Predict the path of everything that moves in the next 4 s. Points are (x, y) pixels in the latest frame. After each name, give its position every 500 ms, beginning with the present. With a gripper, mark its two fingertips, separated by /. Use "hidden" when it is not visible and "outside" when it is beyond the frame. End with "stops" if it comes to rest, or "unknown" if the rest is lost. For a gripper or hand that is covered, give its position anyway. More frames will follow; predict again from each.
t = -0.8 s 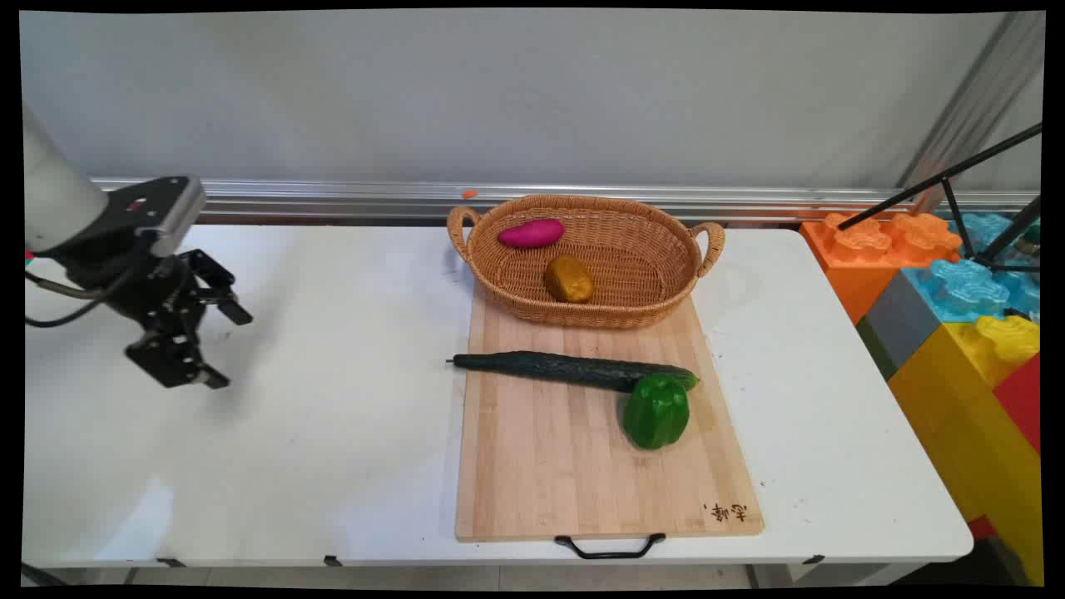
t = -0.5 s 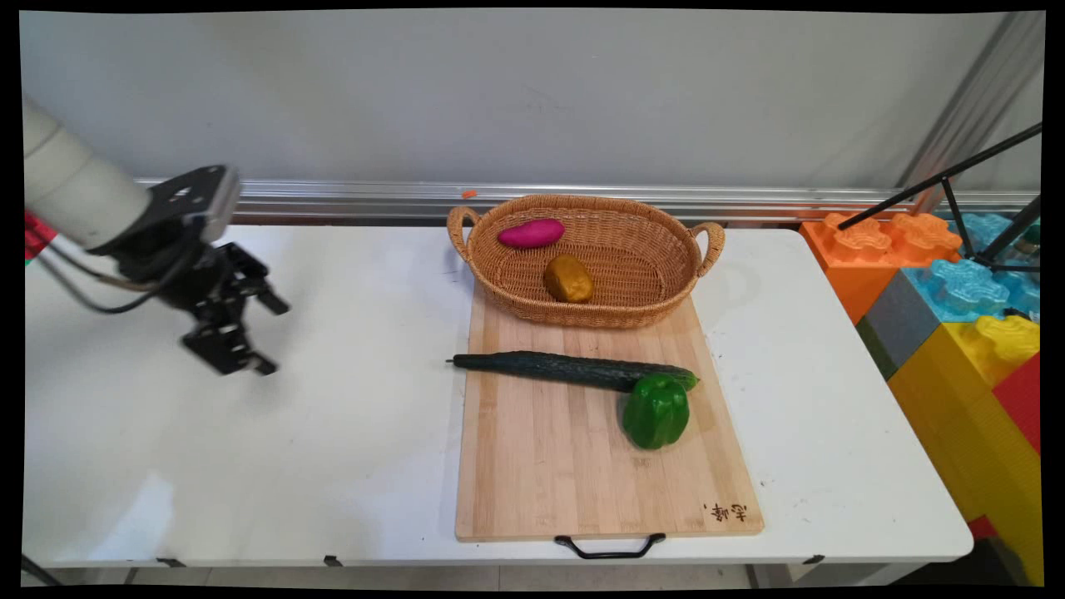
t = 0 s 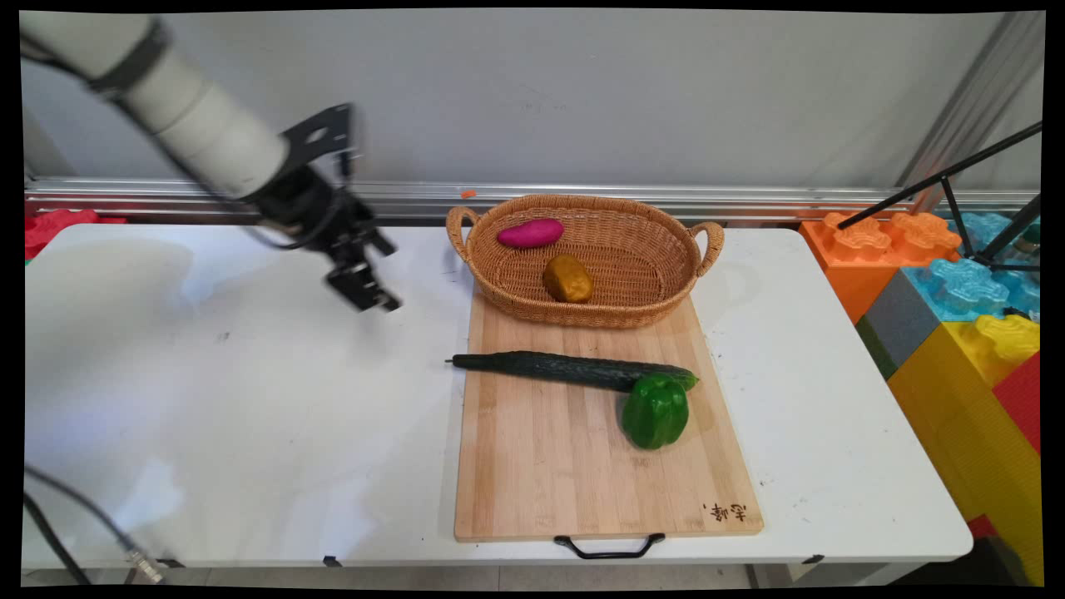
brown potato: (567, 280) (567, 280) (567, 280) (567, 280) (570, 278) (577, 278) (594, 260) (615, 235) (602, 283)
robot gripper: (398, 306)/(393, 251) (459, 286)/(461, 232) (519, 266)/(530, 212) (536, 276)/(562, 227) (547, 292)/(579, 245) (564, 298)/(587, 262) (583, 281)/(600, 245) (603, 259)/(616, 215) (587, 310)/(602, 262)

